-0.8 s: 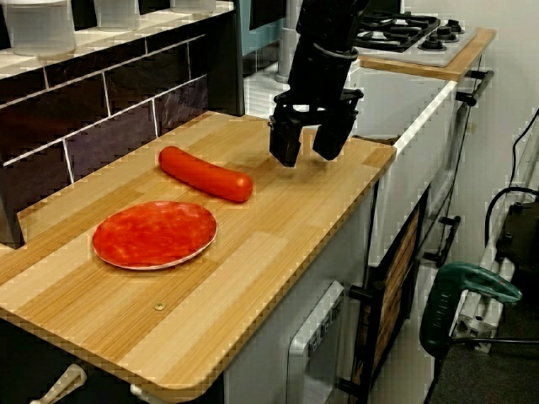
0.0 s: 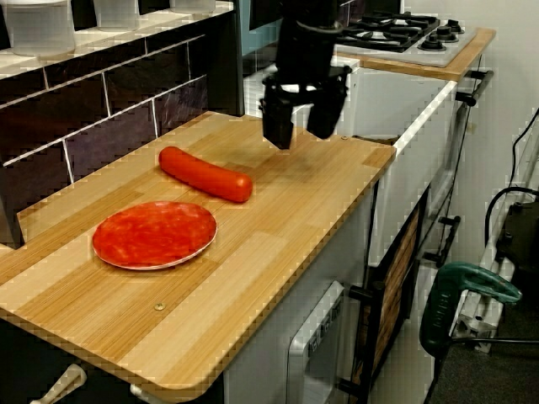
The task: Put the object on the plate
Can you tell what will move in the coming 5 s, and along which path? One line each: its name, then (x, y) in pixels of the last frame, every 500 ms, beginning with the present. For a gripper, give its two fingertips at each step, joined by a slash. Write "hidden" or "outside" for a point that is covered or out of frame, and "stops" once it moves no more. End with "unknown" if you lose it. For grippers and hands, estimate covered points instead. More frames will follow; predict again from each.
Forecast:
red toy sausage: (205, 175) (205, 175) (205, 175) (206, 175) (206, 175) (212, 167) (217, 158) (203, 151) (178, 146) (144, 165) (152, 177)
black robot gripper: (280, 146)/(320, 136) (248, 147)/(284, 134) (225, 154)/(258, 139) (214, 170)/(247, 154) (204, 185)/(236, 168) (206, 179)/(236, 164) (209, 173)/(236, 159) (194, 169)/(222, 154) (168, 168)/(199, 149) (134, 190)/(169, 169) (142, 202)/(177, 181)

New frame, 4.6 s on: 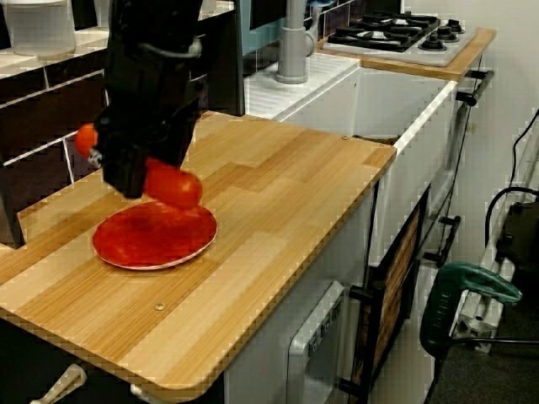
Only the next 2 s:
red toy sausage: (137, 168) (156, 179) (175, 191) (185, 200) (168, 200)
black robot gripper: (127, 194)/(163, 173) (146, 204)/(180, 183) (165, 213)/(198, 193) (175, 221)/(207, 201) (157, 221)/(192, 201)

